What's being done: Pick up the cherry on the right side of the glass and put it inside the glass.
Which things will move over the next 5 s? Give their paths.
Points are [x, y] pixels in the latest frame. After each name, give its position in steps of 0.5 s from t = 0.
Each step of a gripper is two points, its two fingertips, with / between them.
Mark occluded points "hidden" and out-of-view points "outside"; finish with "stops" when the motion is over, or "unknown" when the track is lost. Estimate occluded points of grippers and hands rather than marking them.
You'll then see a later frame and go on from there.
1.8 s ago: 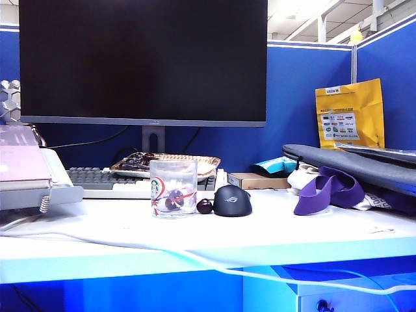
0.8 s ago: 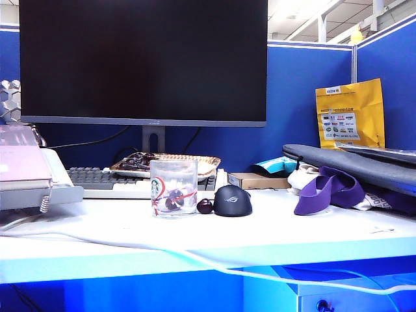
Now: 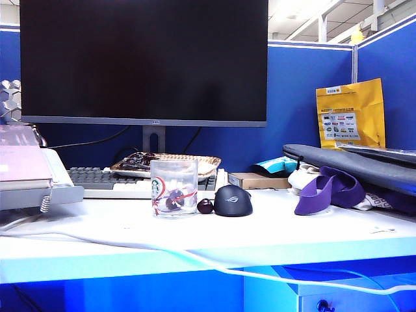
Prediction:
black computer mouse: [233, 200] [233, 200] [233, 200] [233, 200] [233, 200] [233, 200] [233, 200] [233, 200] [240, 200] [256, 197] [258, 196]
robot's right gripper: outside [298, 3]/[301, 6] [256, 80]/[280, 96] [238, 104]/[240, 105] [233, 154]/[235, 155] [222, 170]/[224, 171] [219, 174]/[221, 175] [223, 183]/[225, 184] [227, 192]/[228, 192] [259, 195]/[260, 195] [249, 177]/[251, 177]

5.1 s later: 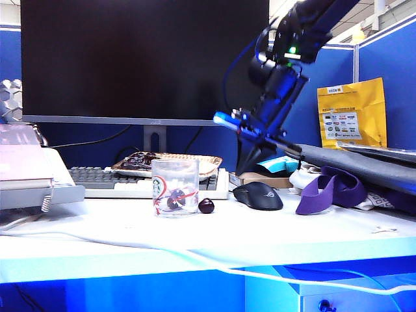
dark red cherry: [205, 206] [205, 206] [205, 206] [205, 206] [205, 206] [205, 206] [205, 206] [205, 206] [205, 206] [203, 207] [203, 187]
black computer mouse: [258, 196] [266, 195] stops
robot's right gripper: [245, 177]/[246, 178] [266, 202]/[268, 202] [235, 194]/[237, 195] [213, 183]/[231, 196] [210, 180]/[233, 197] [204, 192]/[227, 207] [203, 197]/[228, 212] [203, 197]/[227, 213] [203, 199]/[222, 211] [204, 208]/[217, 216] [202, 188]/[213, 195]

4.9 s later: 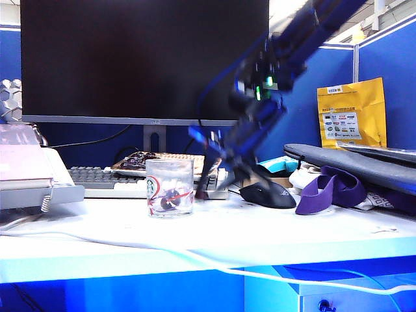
dark red cherry: [202, 195] [210, 153] [202, 145] [186, 145] [174, 146] [163, 179] [159, 196] stops
robot's right gripper: [203, 198]/[215, 206] [211, 155]/[223, 162] [209, 141]/[221, 148] [184, 144]/[196, 151] [169, 147]/[182, 152] [168, 146]/[186, 153] [182, 116]/[184, 117] outside outside stops

